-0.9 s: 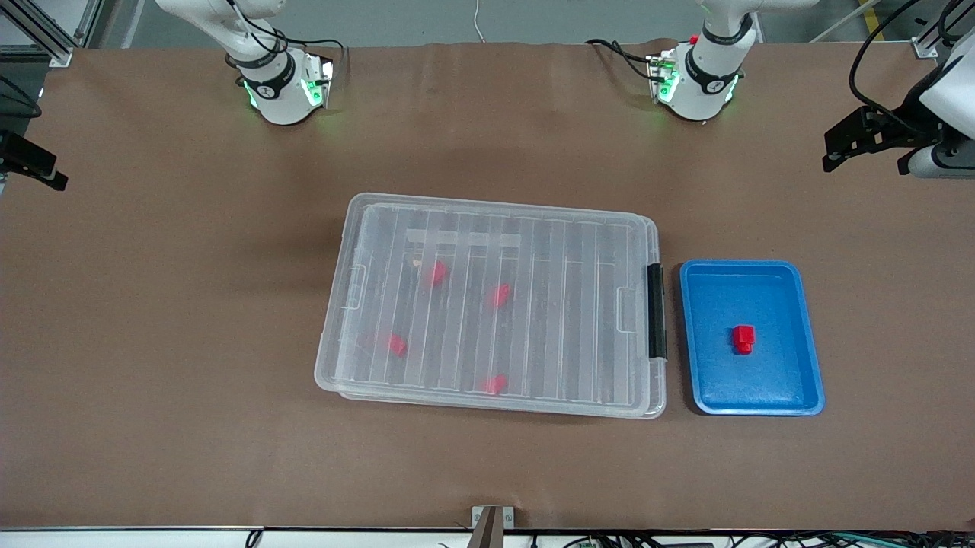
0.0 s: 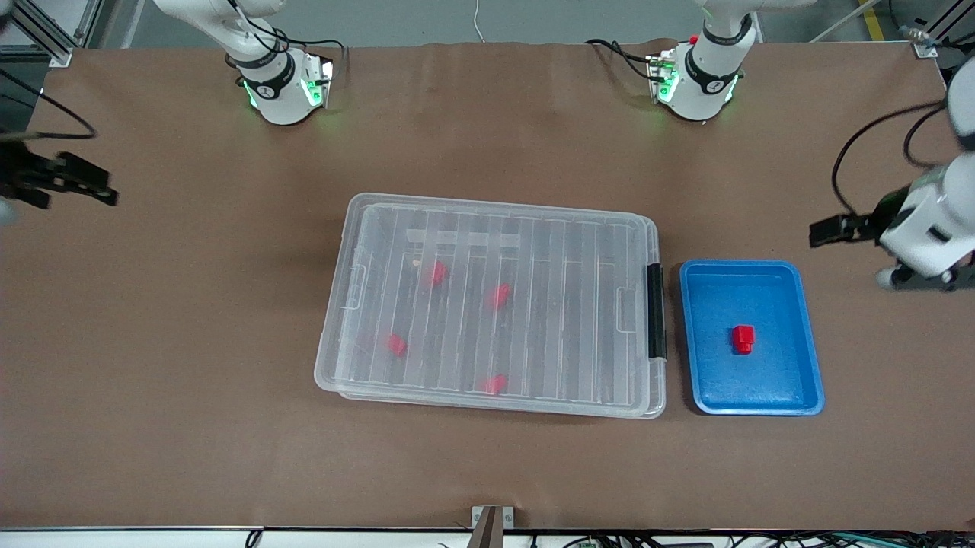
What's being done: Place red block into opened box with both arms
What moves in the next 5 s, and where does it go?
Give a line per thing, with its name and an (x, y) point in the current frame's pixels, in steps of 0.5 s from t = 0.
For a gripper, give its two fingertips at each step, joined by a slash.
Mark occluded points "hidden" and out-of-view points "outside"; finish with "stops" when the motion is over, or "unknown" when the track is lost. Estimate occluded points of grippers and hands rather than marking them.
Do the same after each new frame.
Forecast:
clear plastic lid: (491, 303) (491, 303) (491, 303) (461, 303) (431, 303) (400, 303) (388, 303) stops
red block: (743, 338) (743, 338) (743, 338) (738, 327) (732, 315) (726, 304) (630, 285) hidden hidden hidden hidden
robot's left gripper: (814, 241)/(873, 240) (758, 313)/(805, 309) (734, 341)/(775, 337) (731, 343)/(757, 341) (735, 341)/(750, 340) (721, 310)/(739, 308) (622, 291)/(640, 289) (579, 294)/(596, 294) (566, 298)/(582, 299) (567, 297)/(582, 298) (559, 302)/(599, 304)
robot's right gripper: (50, 202)/(113, 199) (242, 260)/(296, 261) (324, 282)/(370, 279) (323, 279)/(369, 277) (289, 286)/(335, 283) (236, 289)/(282, 285) (221, 290)/(267, 285) (112, 266)/(169, 268) (11, 199)/(71, 204) outside/(60, 212) outside/(56, 212)

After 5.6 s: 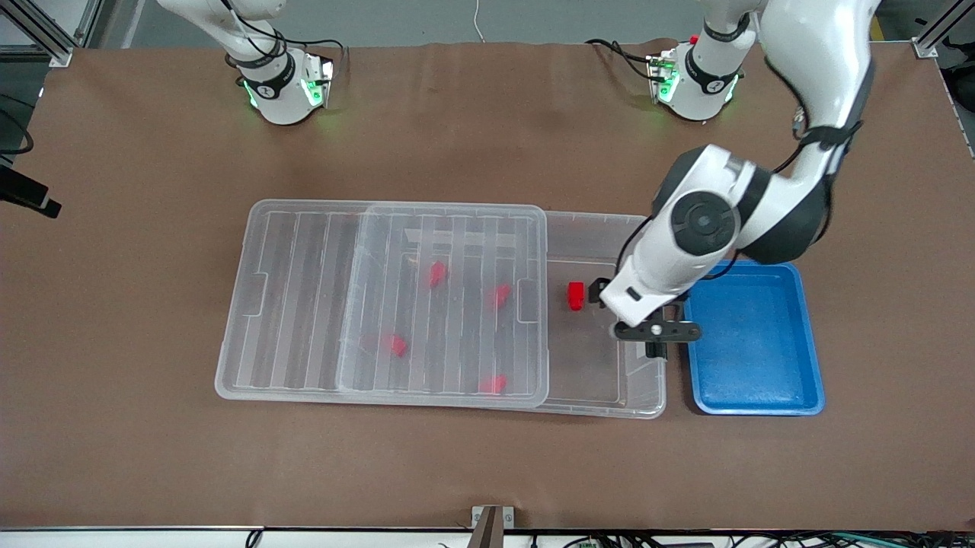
clear plastic lid: (387, 303) (387, 303) (387, 303) (398, 303) (427, 303) (457, 303) (485, 303) (501, 306) stops
robot's left gripper: (602, 303)/(652, 304) (729, 294)/(791, 291) (805, 227)/(877, 221) (832, 182)/(900, 181) (824, 168)/(891, 167) (809, 167)/(876, 167) stops
robot's right gripper: outside/(56, 212) (9, 210)/(65, 213) (134, 269)/(143, 268) (210, 294)/(210, 294) (256, 291)/(256, 291) (296, 285)/(296, 284) (328, 280)/(329, 280) (344, 281)/(345, 281) (223, 286)/(253, 282) (71, 208)/(129, 211) (10, 184)/(75, 191)

